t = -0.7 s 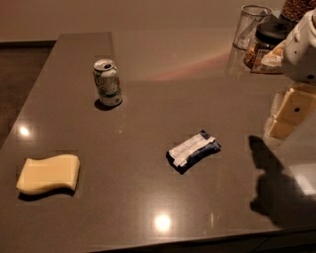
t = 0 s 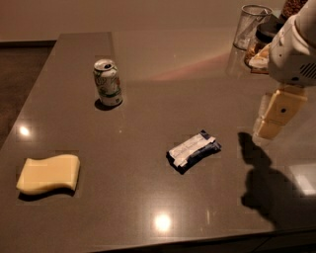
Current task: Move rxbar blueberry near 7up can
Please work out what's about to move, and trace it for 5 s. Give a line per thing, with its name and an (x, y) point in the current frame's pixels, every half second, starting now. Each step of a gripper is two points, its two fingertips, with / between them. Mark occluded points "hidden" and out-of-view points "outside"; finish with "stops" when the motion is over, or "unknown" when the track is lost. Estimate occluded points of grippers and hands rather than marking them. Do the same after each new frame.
blue and white rxbar: (194, 151) (194, 151) (194, 151) (194, 151) (194, 150) (194, 149) (191, 135) (182, 116) (165, 98) (154, 94) (148, 98)
robot gripper: (260, 142)/(251, 64) (237, 151)/(221, 80) (218, 159)/(199, 97) (202, 168)/(182, 114) (192, 166)/(178, 132) (187, 160)/(181, 144) (185, 137)/(180, 126) (176, 109)/(173, 102) (160, 90)/(158, 85) (150, 88)/(147, 83) (144, 92)/(142, 81)

